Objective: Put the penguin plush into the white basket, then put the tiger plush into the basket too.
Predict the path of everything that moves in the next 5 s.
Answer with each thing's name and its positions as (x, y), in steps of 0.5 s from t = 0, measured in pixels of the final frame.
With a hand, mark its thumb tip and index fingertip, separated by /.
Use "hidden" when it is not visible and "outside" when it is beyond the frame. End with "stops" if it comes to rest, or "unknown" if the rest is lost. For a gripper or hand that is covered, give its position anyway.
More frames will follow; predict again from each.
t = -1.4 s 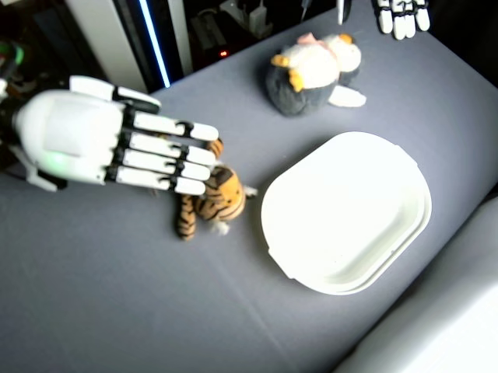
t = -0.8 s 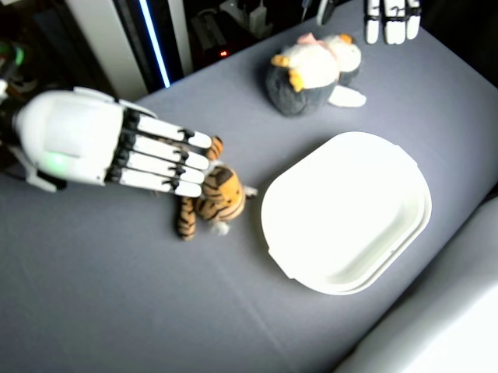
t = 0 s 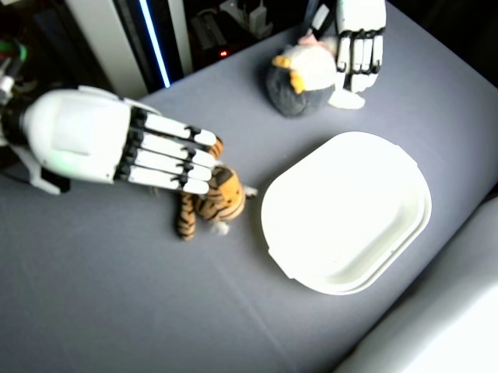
grey and white penguin plush: (316, 75) (324, 70) (366, 77) (387, 119) (394, 149) (395, 158) stops
orange striped tiger plush: (185, 180) (185, 180) (185, 180) (185, 180) (185, 180) (185, 180) (185, 181) (184, 182) (189, 178) (194, 175) (282, 179)
left robot hand: (160, 115)/(215, 140) (157, 118)/(213, 143) (158, 120)/(212, 143) (163, 124)/(218, 141) (165, 124)/(217, 134) (151, 116)/(206, 120) (145, 116)/(195, 110) (155, 144)/(201, 148) (166, 149)/(200, 151) (176, 154)/(199, 155) (256, 158)/(286, 154)
right robot hand: (310, 39)/(339, 87) (324, 37)/(347, 79) (374, 40)/(404, 85) (392, 78)/(431, 124) (383, 108)/(433, 153) (366, 97)/(414, 133) (350, 70)/(387, 84) (355, 67)/(387, 78) (350, 59)/(387, 69) (345, 51)/(387, 59) (349, 46)/(387, 51)

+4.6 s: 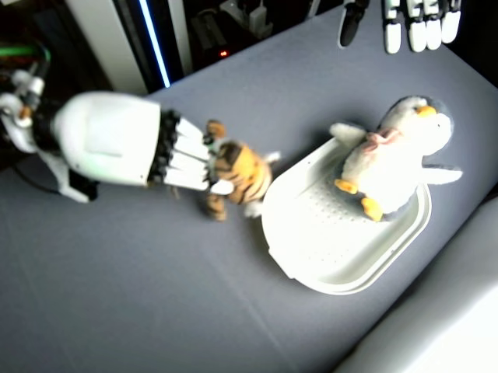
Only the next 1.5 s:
orange striped tiger plush: (205, 163) (293, 188) (332, 225) (328, 221)
left robot hand: (184, 141)/(209, 142) (270, 165)/(302, 164) (312, 177)/(355, 187) (237, 105)/(310, 96)
right robot hand: (343, 46)/(392, 52) (347, 48)/(385, 54) (343, 53)/(378, 65) (348, 41)/(394, 47)

